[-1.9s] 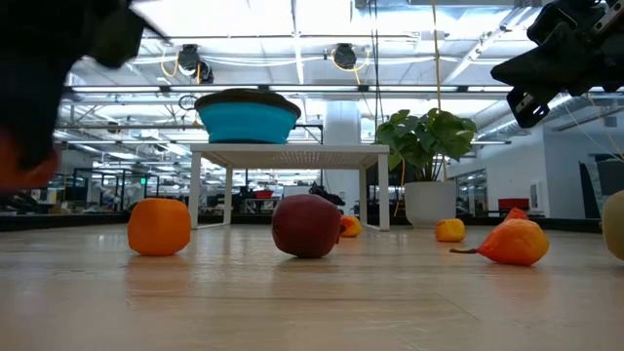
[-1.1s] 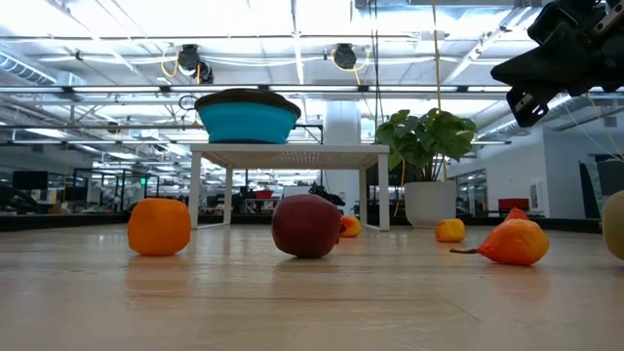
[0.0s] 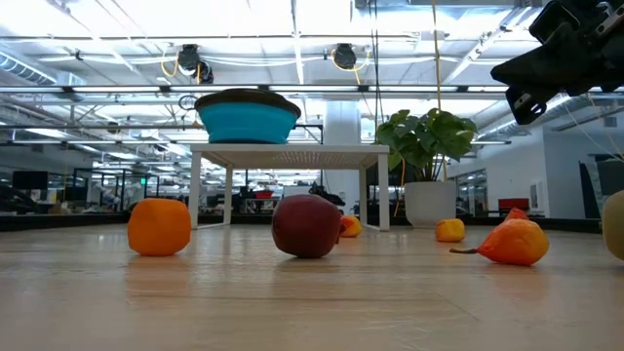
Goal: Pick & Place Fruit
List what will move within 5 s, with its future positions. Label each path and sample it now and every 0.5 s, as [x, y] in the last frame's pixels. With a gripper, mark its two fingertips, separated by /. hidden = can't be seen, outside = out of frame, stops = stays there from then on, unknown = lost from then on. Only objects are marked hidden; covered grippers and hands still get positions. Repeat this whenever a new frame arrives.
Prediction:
robot's left gripper: outside outside outside outside [284, 5]/outside [270, 74]/[287, 62] [237, 85]/[251, 82] [222, 99]/[234, 96] [228, 113]/[237, 113] [225, 115]/[234, 115] [225, 106]/[235, 108]
robot's right gripper: [492, 77]/[492, 77] [492, 77]/[492, 77] [492, 77]/[492, 77] [492, 77]/[492, 77] [492, 77]/[492, 77] [482, 83]/[482, 83] [478, 88]/[478, 88] [478, 87]/[478, 87] [478, 87]/[478, 87] [478, 87]/[478, 87] [476, 79]/[476, 79]

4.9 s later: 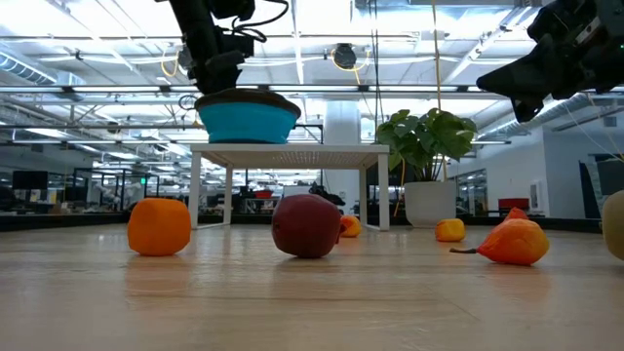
robot's left gripper: [226, 113]/[236, 114] [222, 62]/[236, 55] [216, 37]/[218, 33] [205, 32]/[205, 32] [173, 54]/[173, 53] [149, 68]/[149, 67] [148, 78]/[147, 78] [155, 81]/[154, 80] [156, 90]/[155, 89] stops
robot's right gripper: [477, 86]/[477, 86] [477, 29]/[477, 29] [487, 5]/[487, 5] outside [435, 24]/[435, 24] [441, 97]/[441, 97] [479, 138]/[475, 140] [514, 157]/[498, 159] [515, 179]/[496, 179] [522, 215]/[502, 212] [530, 240]/[509, 235]

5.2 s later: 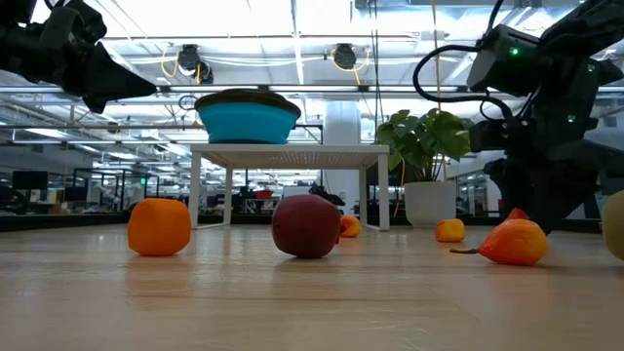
small red-orange fruit: [518, 225] [508, 217] [497, 208] [468, 166] [409, 75] [362, 2] [359, 1] [347, 0] [305, 18] [280, 48] [270, 72]
robot's left gripper: [156, 91]/[156, 90] [156, 91]/[156, 89] [156, 91]/[156, 89] [156, 91]/[156, 90] [153, 101]/[153, 99] stops
robot's right gripper: [524, 240]/[504, 234] [515, 238]/[501, 233] [509, 236]/[501, 233] [438, 169]/[435, 172] outside/[345, 17] outside/[350, 7] outside/[349, 3] outside [294, 12]/[299, 17] [268, 48]/[273, 52] [259, 70]/[264, 73]

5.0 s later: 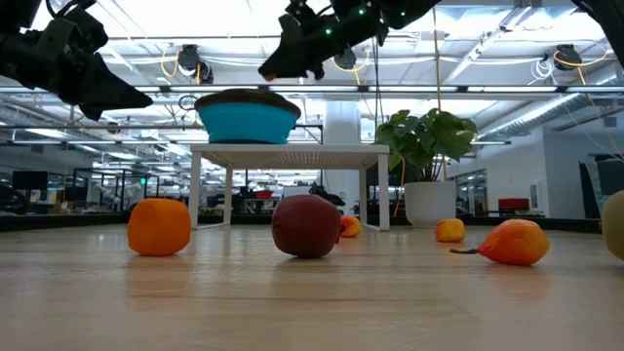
small red-orange fruit: [270, 72] [267, 79] [257, 61] [227, 10] hidden hidden hidden hidden [220, 16] [221, 18] [221, 34]
robot's left gripper: [152, 104]/[152, 102] [152, 103]/[152, 102] [165, 42]/[165, 40] [187, 16]/[187, 7] [215, 3]/outside [233, 1]/outside outside outside [235, 16]/[234, 4] [235, 21]/[233, 9] [236, 37]/[237, 28]
robot's right gripper: [259, 70]/[264, 73] [258, 74]/[263, 78] [247, 56]/[251, 59] outside/[220, 1] outside outside outside outside [217, 14]/[221, 16] [238, 26]/[243, 26] [306, 44]/[311, 46]

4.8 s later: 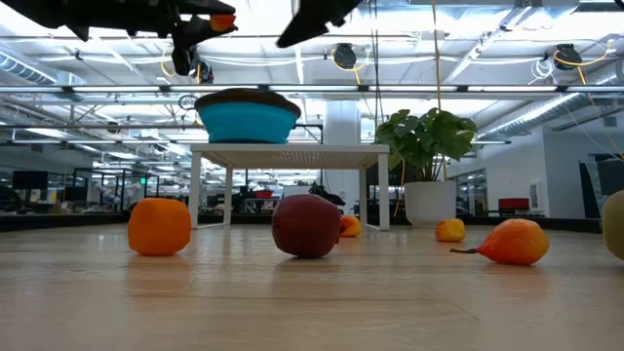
small red-orange fruit: [222, 20] [219, 56] hidden hidden hidden hidden hidden hidden hidden hidden hidden
robot's left gripper: [237, 23]/[236, 12] [230, 58]/[233, 53] [239, 92]/[242, 89] [235, 103]/[238, 101] [223, 121]/[226, 120] [221, 122]/[228, 119] [215, 97]/[224, 93] [210, 58]/[212, 52] [190, 36]/[190, 36] [171, 25]/[171, 24] [170, 31]/[170, 28]
robot's right gripper: [281, 44]/[287, 43] [336, 42]/[340, 46] [368, 21]/[372, 30] [390, 17]/[393, 29] [390, 19]/[393, 30] [390, 19]/[393, 30] [388, 11]/[392, 25] outside/[381, 13] outside/[380, 10] [384, 12]/[382, 32] [419, 104]/[429, 117]

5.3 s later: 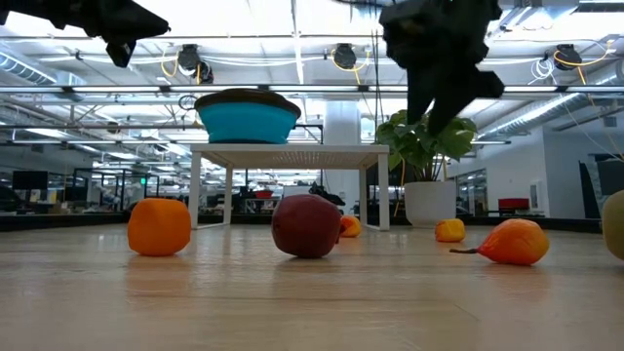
small yellow-orange fruit: [449, 230] [449, 230] [449, 230] [449, 230] [450, 230] [454, 230] [442, 210] [391, 129] hidden hidden hidden
robot's left gripper: [170, 31]/[169, 29] [171, 32]/[170, 30] [172, 35]/[171, 32] [172, 35]/[171, 32] [172, 35]/[171, 32] [172, 34]/[172, 32] [172, 34]/[172, 32] [174, 35]/[173, 32] [207, 16]/[206, 12] outside outside
robot's right gripper: [416, 127]/[434, 137] [444, 175]/[466, 182] [439, 194]/[461, 202] [432, 197]/[453, 206] [438, 219]/[459, 227] [446, 245]/[467, 251] [445, 230]/[459, 236] [360, 71]/[364, 86] outside outside outside

